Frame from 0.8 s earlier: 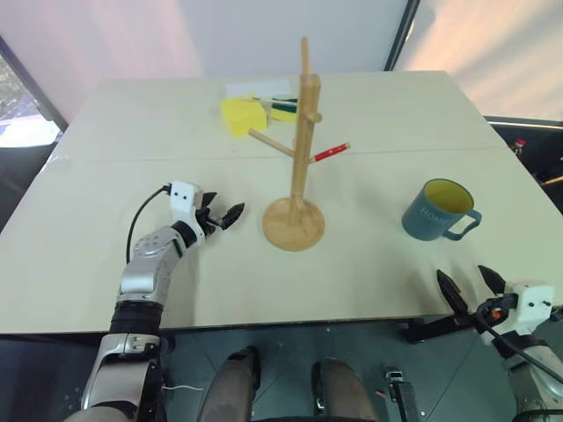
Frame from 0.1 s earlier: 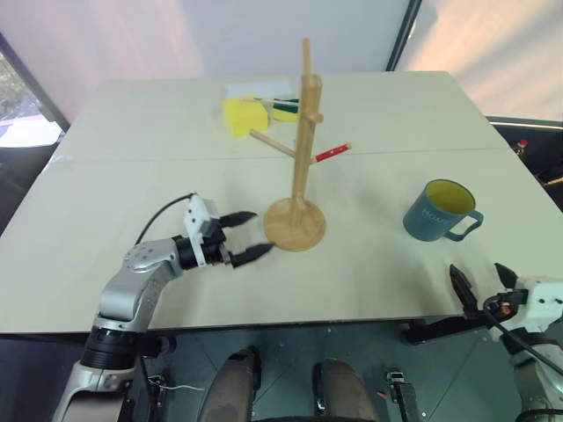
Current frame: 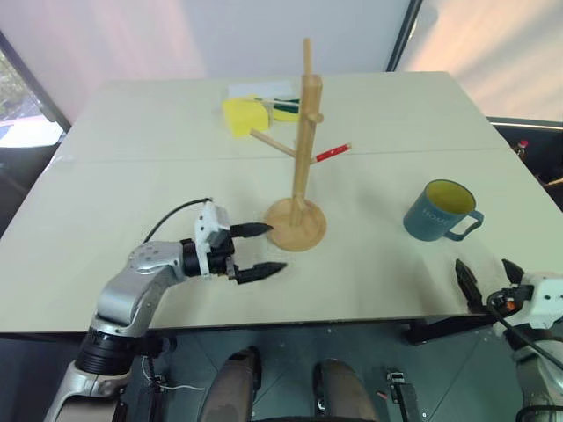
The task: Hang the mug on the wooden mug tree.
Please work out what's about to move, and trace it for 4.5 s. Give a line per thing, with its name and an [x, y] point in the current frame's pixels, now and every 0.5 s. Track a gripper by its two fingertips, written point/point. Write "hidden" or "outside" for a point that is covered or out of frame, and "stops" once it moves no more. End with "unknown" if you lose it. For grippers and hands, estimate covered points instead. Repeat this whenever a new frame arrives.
teal mug with yellow interior: [440, 210] [440, 210] [437, 209] [419, 217] [375, 201] [351, 185] [342, 179] [324, 182] [327, 187] [326, 190]
left gripper: [274, 228]/[288, 264] [305, 243]/[314, 288] [304, 243]/[315, 288] [293, 238]/[306, 281] [268, 207]/[284, 246] [257, 189]/[274, 227] [256, 186]/[274, 223] [254, 184]/[274, 220] [254, 182]/[274, 218] [206, 184]/[235, 202]
right gripper: [457, 258]/[502, 258] [453, 239]/[499, 240] [452, 228]/[475, 225] [438, 220]/[447, 214] [394, 185]/[399, 178] [363, 159]/[366, 152] [349, 154]/[352, 146] [336, 170]/[338, 133] [350, 152]/[363, 111] [369, 188]/[394, 170]

